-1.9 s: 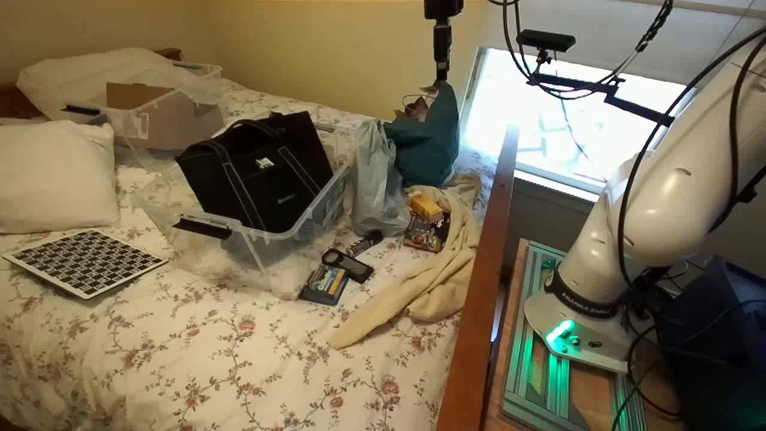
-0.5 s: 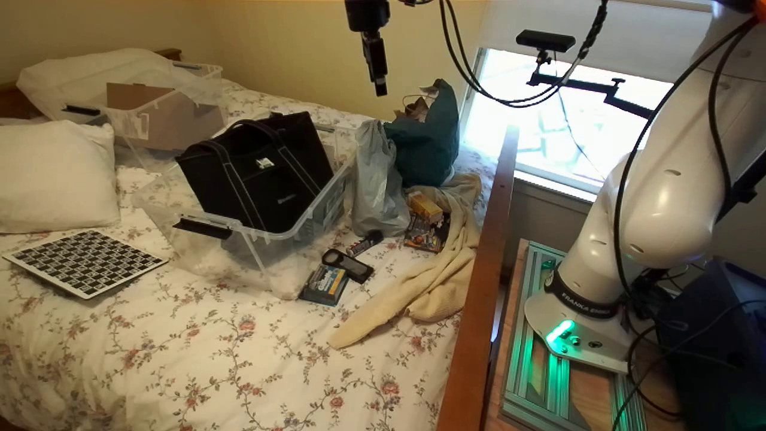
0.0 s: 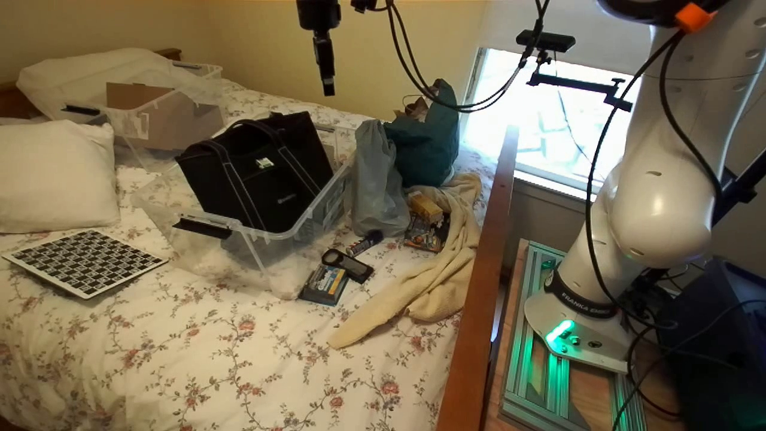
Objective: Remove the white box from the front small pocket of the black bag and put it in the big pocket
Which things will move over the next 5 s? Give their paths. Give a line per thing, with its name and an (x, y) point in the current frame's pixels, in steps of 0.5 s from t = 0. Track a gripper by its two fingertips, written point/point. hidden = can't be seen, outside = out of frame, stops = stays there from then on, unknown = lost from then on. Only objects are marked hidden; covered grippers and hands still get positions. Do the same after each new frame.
gripper: (327, 79)/(330, 94) (305, 96)/(304, 106) (306, 94)/(303, 104) (294, 102)/(274, 110) (263, 100)/(232, 104) (259, 99)/(228, 104) (260, 100)/(228, 104) (272, 119)/(245, 132) (268, 135)/(242, 150) (271, 141)/(247, 157) (274, 145)/(250, 161)

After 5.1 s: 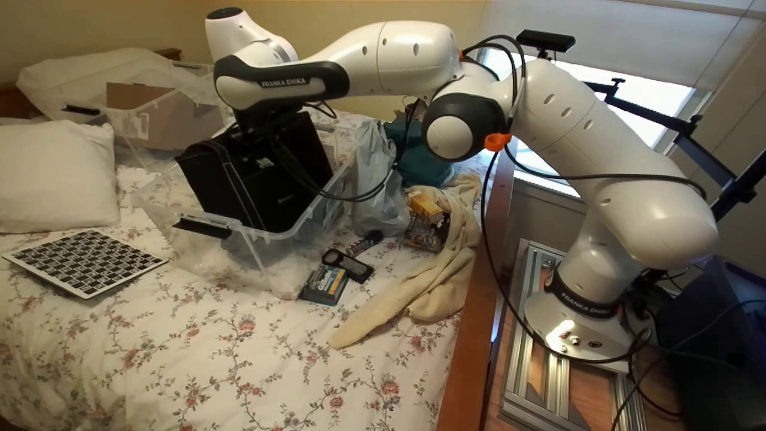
small white box: (267, 169) (267, 169) (267, 169) (267, 169) (267, 169) (267, 169) (267, 169) (267, 167) (268, 164) (269, 146) (269, 133)
gripper: (275, 147)/(251, 164) (275, 150)/(253, 167) (282, 154)/(258, 171) (280, 158)/(256, 174) (276, 159)/(251, 174) (277, 159)/(252, 173) (273, 166)/(260, 173) (266, 169)/(265, 170) (263, 156)/(263, 156) (261, 133)/(260, 133) (265, 115)/(265, 115)

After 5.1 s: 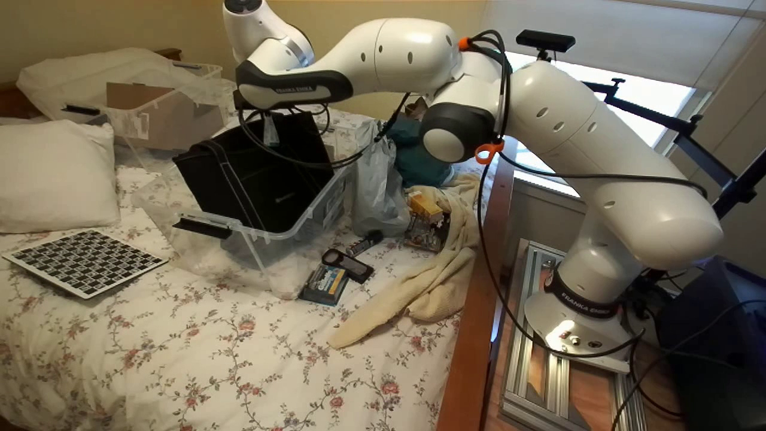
small white box: (269, 129) (272, 123) (271, 122) (270, 118) (276, 106) (268, 104) (268, 106) (279, 105) (292, 103) (301, 107) (301, 110)
gripper: (268, 112)/(267, 112) (272, 105)/(272, 105) (271, 107)/(271, 107) (270, 99)/(269, 99) (276, 91)/(275, 91) (271, 86)/(270, 86) (265, 92)/(264, 92) (278, 88)/(277, 88) (295, 79)/(294, 79) (305, 88)/(305, 88) (303, 92)/(303, 92)

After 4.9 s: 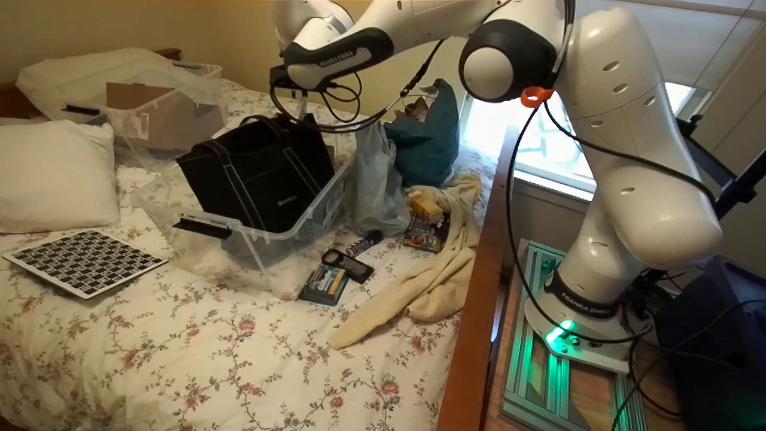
small white box: (302, 109) (298, 114) (294, 118) (291, 122) (290, 120) (290, 117) (290, 118) (290, 120) (291, 122) (292, 125) (295, 129)
gripper: (305, 92)/(305, 92) (294, 94)/(294, 94) (302, 98)/(299, 98) (304, 104)/(293, 105) (308, 96)/(282, 97) (310, 95)/(282, 99) (316, 102)/(289, 110) (322, 109)/(296, 120) (324, 115)/(297, 122) (324, 118)/(298, 123) (321, 125)/(309, 128)

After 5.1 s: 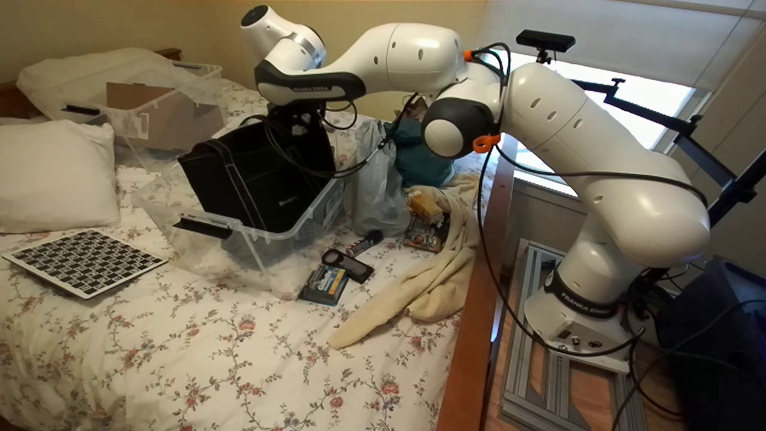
gripper: (321, 126)/(310, 128) (325, 129)/(313, 132) (330, 125)/(305, 130) (327, 135)/(308, 137) (326, 137)/(302, 136) (319, 140)/(299, 135) (312, 141)/(305, 139) (307, 138)/(306, 138) (304, 132)/(302, 132) (305, 131)/(303, 131) (306, 121)/(294, 122)

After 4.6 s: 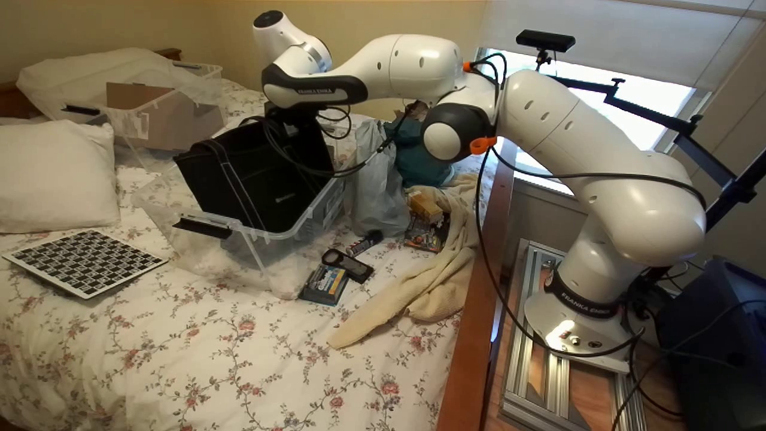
small white box: (291, 132) (287, 122) (287, 115) (287, 124) (287, 133) hidden hidden hidden hidden hidden hidden
gripper: (305, 130)/(303, 130) (306, 117)/(291, 118) (299, 110)/(269, 110) (293, 127)/(263, 127) (298, 140)/(269, 141) (299, 145)/(270, 143) (294, 150)/(266, 144) (291, 156)/(266, 149) (284, 157)/(274, 154) (282, 139)/(278, 138) (291, 124)/(271, 121)

